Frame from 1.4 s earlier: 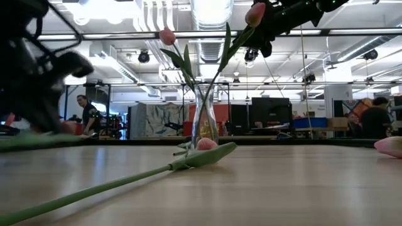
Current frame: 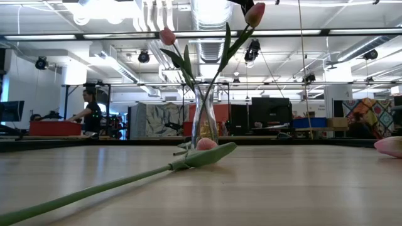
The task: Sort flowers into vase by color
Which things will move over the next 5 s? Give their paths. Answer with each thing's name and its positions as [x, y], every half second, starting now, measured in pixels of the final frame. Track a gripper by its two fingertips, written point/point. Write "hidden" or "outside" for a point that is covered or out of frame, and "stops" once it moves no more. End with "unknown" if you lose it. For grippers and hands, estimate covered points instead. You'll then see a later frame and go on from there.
dark red tulip: hidden hidden hidden [209, 0] [212, 6] [212, 26] [205, 50] [203, 63] [201, 75] [195, 80] [194, 80]
robot's right gripper: outside outside outside outside outside [209, 27]/[209, 27] [202, 49]/[202, 49] [201, 60]/[201, 60] [203, 69]/[203, 70] [206, 67]/[208, 71] [223, 55]/[224, 58]

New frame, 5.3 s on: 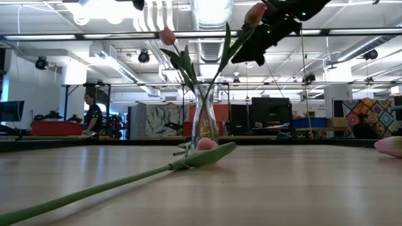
pink tulip with bare stem: [396, 148] [396, 148] [396, 148] [396, 148] [396, 148] [396, 148] [396, 148] [397, 147] [398, 147] [400, 147] [374, 113]
robot's right gripper: [232, 61]/[232, 61] [254, 64]/[254, 65] [274, 66]/[274, 66] [285, 72]/[285, 72] [310, 75]/[310, 75] [352, 78]/[353, 78] [401, 65]/outside outside outside outside outside

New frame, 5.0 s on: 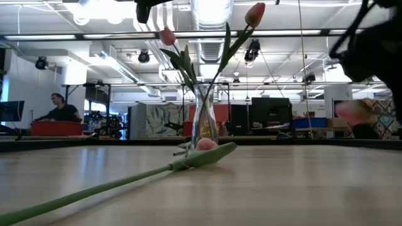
pink tulip with bare stem: [374, 113] hidden hidden [215, 30] [210, 31] [208, 44] [205, 56] [202, 65] [200, 68] stops
robot's left gripper: outside outside outside outside outside outside outside outside [170, 2]/[170, 2] [156, 47]/[156, 47] [155, 100]/[155, 100]
robot's right gripper: outside [291, 48]/[291, 49] outside [219, 2]/[220, 2] outside [207, 16]/[207, 17] [205, 23]/[206, 26] [206, 13]/[211, 20] outside/[217, 6] outside [244, 4]/[244, 4]

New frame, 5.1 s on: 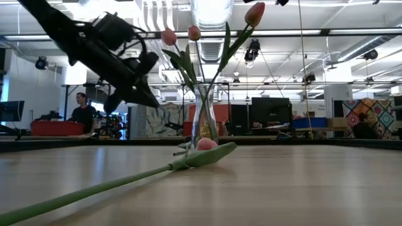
pink tulip with leaves: [185, 68] [186, 69] [190, 72] [189, 71] [188, 71] [189, 70] [191, 72] [191, 72] [176, 53] [156, 32] [149, 29]
dark purple tulip: [188, 148] [188, 148] [188, 148] [181, 147] [178, 147] [178, 147] [179, 147] [170, 142] [157, 112] [143, 81] [138, 57]
robot's left gripper: [158, 106]/[158, 106] [175, 128]/[183, 123] [182, 142]/[191, 138] [180, 148]/[181, 148] [164, 121]/[164, 121] [171, 128]/[176, 126] [177, 149]/[186, 147] [177, 145]/[178, 145] [159, 111]/[159, 111] [144, 76]/[144, 76] [152, 66]/[152, 66]

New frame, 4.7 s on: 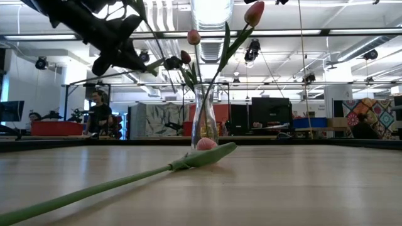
pink tulip with leaves: [148, 24] [150, 32] [152, 40] [147, 81] [140, 144] stops
dark purple tulip: [137, 70] [139, 49] [141, 29] [144, 18] [146, 16] [149, 0] [163, 0] [165, 0] [171, 1] [193, 6] [215, 11]
robot's left gripper: [145, 70]/[145, 70] [155, 59]/[155, 59] [152, 32]/[152, 32] [145, 25]/[145, 25] outside outside outside outside outside outside outside
robot's right gripper: [245, 4]/[245, 4] [243, 0]/[243, 1] outside outside outside outside outside outside outside outside outside

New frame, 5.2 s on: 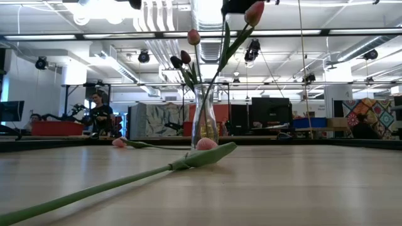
dark purple tulip: [224, 13] [215, 35] [207, 56] [208, 56] [208, 54] [210, 62] [214, 78] [215, 78] [212, 78] [191, 85] [188, 85]
robot's left gripper: outside outside [158, 2]/outside [158, 1]/outside [158, 1]/outside [158, 3]/outside [158, 3]/outside [158, 3]/outside [158, 3]/outside [158, 3]/outside [162, 11]/[163, 6]
robot's right gripper: [222, 11]/[222, 12] [207, 51]/[207, 52] [206, 59]/[206, 59] [206, 59]/[206, 59] [207, 53]/[207, 53] [208, 65]/[209, 65] [213, 71]/[217, 74] [215, 66]/[221, 70] [222, 54]/[228, 59] [226, 44]/[227, 47] [220, 45]/[220, 45]

